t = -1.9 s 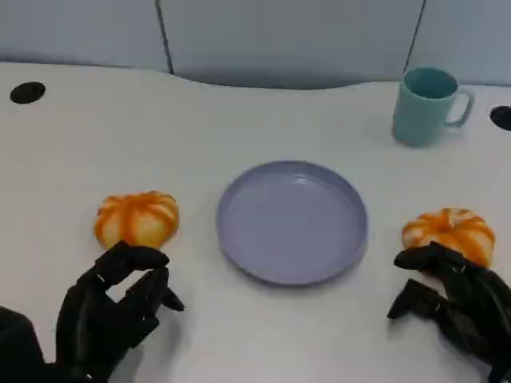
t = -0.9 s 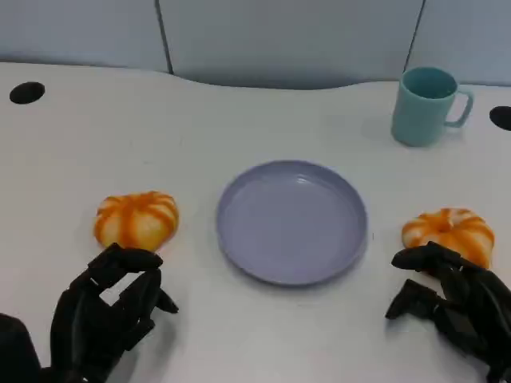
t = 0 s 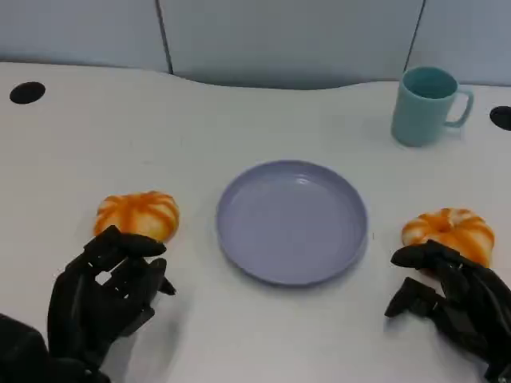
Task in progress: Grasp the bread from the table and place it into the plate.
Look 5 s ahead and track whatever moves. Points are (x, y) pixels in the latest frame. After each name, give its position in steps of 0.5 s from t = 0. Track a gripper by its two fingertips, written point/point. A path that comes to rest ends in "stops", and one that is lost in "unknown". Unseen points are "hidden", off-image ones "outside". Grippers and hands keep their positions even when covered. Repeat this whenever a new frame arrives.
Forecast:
orange striped bread roll: (137, 223) (137, 223) (137, 223) (137, 223) (137, 223) (138, 221) (139, 220) (149, 224) (159, 218) (177, 195) (235, 166)
left gripper: (174, 292)/(164, 249) (181, 264)/(181, 197) (133, 220)/(157, 117) (132, 226)/(160, 155) (133, 231)/(158, 171) (134, 236)/(154, 182) (135, 241)/(151, 193) (140, 248)/(157, 203) (148, 246)/(163, 200) (164, 228)/(177, 177) (224, 204)/(238, 147)
right gripper: (386, 314)/(393, 259) (384, 314)/(390, 259) (379, 310)/(386, 256) (379, 312)/(386, 259) (383, 317)/(390, 263) (387, 322)/(396, 267) (391, 328)/(401, 272) (394, 330)/(403, 274) (393, 329)/(402, 273) (391, 325)/(399, 268) (383, 323)/(390, 267)

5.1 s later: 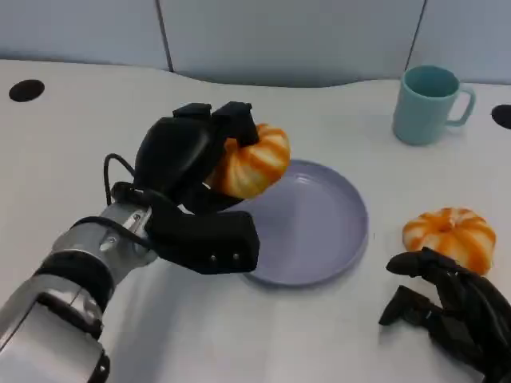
orange striped bread roll: (248, 160) (262, 183) (275, 205) (280, 218) (273, 218) stops
left gripper: (238, 199)/(252, 141) (246, 212)/(270, 164) (255, 225)/(287, 187) (261, 230)/(303, 187) (269, 219)/(311, 151) (274, 197)/(288, 114) (238, 179)/(230, 114) (204, 203)/(171, 157) (183, 269)/(148, 216) (185, 298)/(154, 247) (182, 304)/(156, 252)
right gripper: (381, 322)/(388, 266) (380, 322)/(387, 266) (379, 322)/(386, 266) (378, 323)/(386, 267) (378, 323)/(386, 267) (378, 321)/(385, 266) (378, 319)/(386, 264) (379, 318)/(387, 263) (379, 319)/(387, 264) (385, 320)/(393, 265) (389, 317)/(399, 263)

